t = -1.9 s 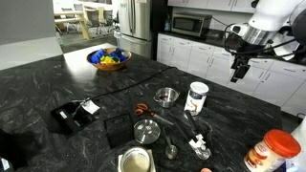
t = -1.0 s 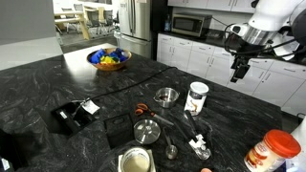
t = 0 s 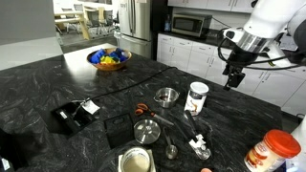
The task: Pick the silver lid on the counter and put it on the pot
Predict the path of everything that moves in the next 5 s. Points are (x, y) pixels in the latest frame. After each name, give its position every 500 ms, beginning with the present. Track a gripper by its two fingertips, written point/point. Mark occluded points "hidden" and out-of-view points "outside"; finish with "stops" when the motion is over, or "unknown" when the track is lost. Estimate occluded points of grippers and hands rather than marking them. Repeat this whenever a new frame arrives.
gripper: (224, 74)/(226, 88) (225, 78)/(223, 93) (224, 79)/(222, 95) (208, 100)/(213, 124) (195, 103)/(202, 127) (191, 98)/(195, 120) (171, 103)/(180, 125) (167, 107)/(179, 128) (163, 107)/(175, 128) (147, 119)/(160, 137) (142, 118)/(157, 132)

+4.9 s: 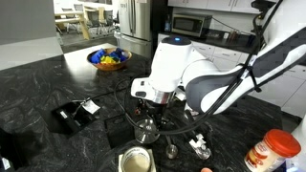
silver lid: (147, 131) (147, 131) (147, 131) (147, 131) (147, 131) (147, 131) (148, 133) (148, 130) (148, 113) (156, 92) (164, 89)
gripper: (141, 119)/(155, 134) (144, 117)/(158, 130) (144, 118)/(156, 133) (141, 124)/(152, 139) (143, 122)/(153, 137) (146, 129)/(151, 137) (147, 130)/(149, 134) (148, 132)/(148, 133) (147, 114)/(147, 114) (154, 87)/(154, 87) (165, 88)/(165, 89)

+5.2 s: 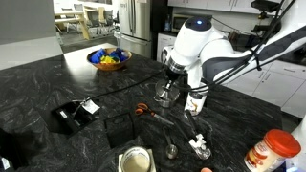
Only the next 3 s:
gripper: (166, 88)/(166, 88) (167, 88)/(167, 88) (167, 90)/(166, 90) (167, 91)/(167, 92) (167, 91)/(167, 92) (169, 89)/(165, 93) (168, 85)/(162, 93)

